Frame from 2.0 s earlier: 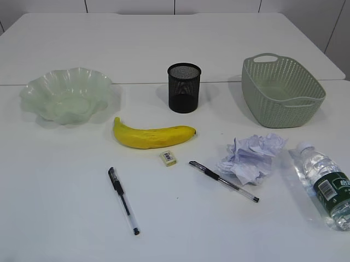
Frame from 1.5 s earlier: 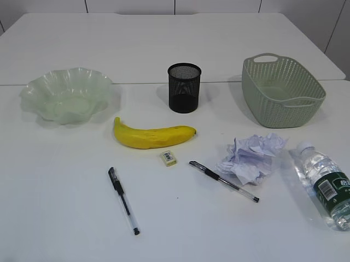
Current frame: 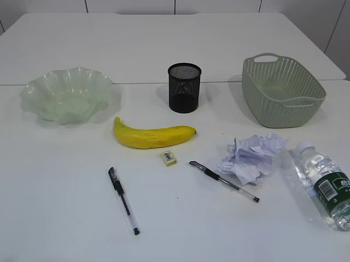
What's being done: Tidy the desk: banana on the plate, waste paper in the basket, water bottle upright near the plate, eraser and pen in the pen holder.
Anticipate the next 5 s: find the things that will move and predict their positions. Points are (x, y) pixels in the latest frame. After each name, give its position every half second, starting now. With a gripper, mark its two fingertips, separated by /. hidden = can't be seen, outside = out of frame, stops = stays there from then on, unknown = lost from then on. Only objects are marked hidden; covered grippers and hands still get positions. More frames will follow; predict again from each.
robot's left gripper: outside outside outside outside outside outside outside/(14, 76) (52, 55)/(76, 73) (105, 86)/(116, 105) (138, 97)/(146, 113) (137, 113)/(145, 127)
robot's right gripper: outside outside outside outside outside outside (348, 116)/outside (347, 115)/outside (344, 120)/outside (347, 129)/outside (348, 132)/outside

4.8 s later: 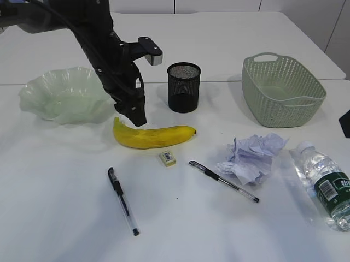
yellow banana: (153, 136) (149, 134) (146, 132) (145, 126) (141, 99) (101, 67) (71, 62) (58, 72) (53, 82) (66, 93) (73, 97)
robot's left gripper: (140, 109)/(148, 123) (139, 124)/(145, 137) (142, 129)/(148, 142) (147, 128)/(150, 136) (145, 106)/(150, 114) (110, 67)/(118, 73) (58, 56)/(69, 59) (58, 69)/(69, 71) (63, 84)/(74, 86) (62, 86)/(74, 89) (60, 89)/(75, 92)
robot's right gripper: (348, 132)/outside (348, 132)/outside (348, 132)/outside (348, 132)/outside (349, 134)/outside outside outside (348, 138)/outside (347, 137)/outside stops

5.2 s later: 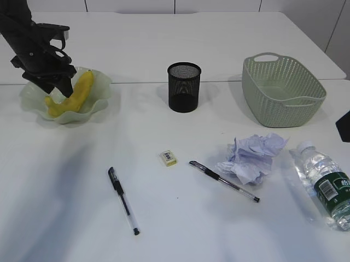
robot's left gripper: (59, 90)/(75, 94) (46, 74)/(65, 77) (25, 38)/(47, 42) outside/(24, 61) outside outside outside outside outside outside outside
robot's right gripper: (345, 136)/outside (345, 136)/outside (345, 136)/outside (345, 136)/outside (345, 136)/outside (345, 136)/outside (345, 135)/outside (318, 113)/(349, 112) (283, 133)/(311, 133) (264, 141)/(291, 143) (265, 145)/(282, 147)

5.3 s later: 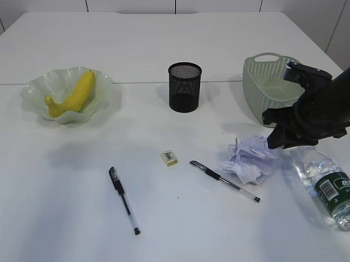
crumpled white paper: (252, 159) (253, 158) (256, 137) (259, 100) (266, 64) (274, 47) (283, 42) (288, 51) (288, 55) (293, 77) (297, 95)
robot's right gripper: (269, 145)/(275, 146) (271, 146)/(271, 146) (271, 126)/(271, 126) (271, 75)/(271, 75) (282, 43)/(282, 43) (289, 32)/(289, 32) (297, 33)/(297, 33) (297, 43)/(297, 43) (298, 48)/(298, 48) (293, 45)/(306, 42) (291, 47)/(306, 45)

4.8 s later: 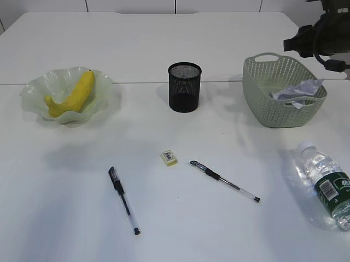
robot's right gripper: (292, 45)/(307, 42) (288, 57)/(304, 55) (295, 53)/(317, 50) (307, 75)/(329, 73) (334, 109)/outside (334, 124)/outside (319, 139)/(345, 135) (312, 145)/(337, 140) (300, 143)/(324, 138) (297, 155)/(320, 150) (297, 155)/(318, 151)

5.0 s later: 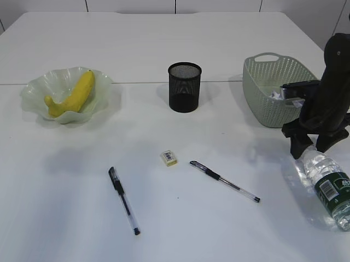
water bottle with green label: (328, 185) (328, 185) (328, 185) (330, 185) (330, 178) (336, 151) (335, 127) (318, 107) (295, 89) (273, 71) (258, 55)
robot's right gripper: (296, 155)/(318, 151) (298, 155)/(317, 151) (295, 159)/(317, 154) (299, 158)/(313, 155) (300, 150)/(312, 148) (308, 122)/(321, 120) (306, 88)/(318, 87) (284, 65)/(295, 63) (262, 49)/(269, 47) (241, 17)/(247, 15) outside

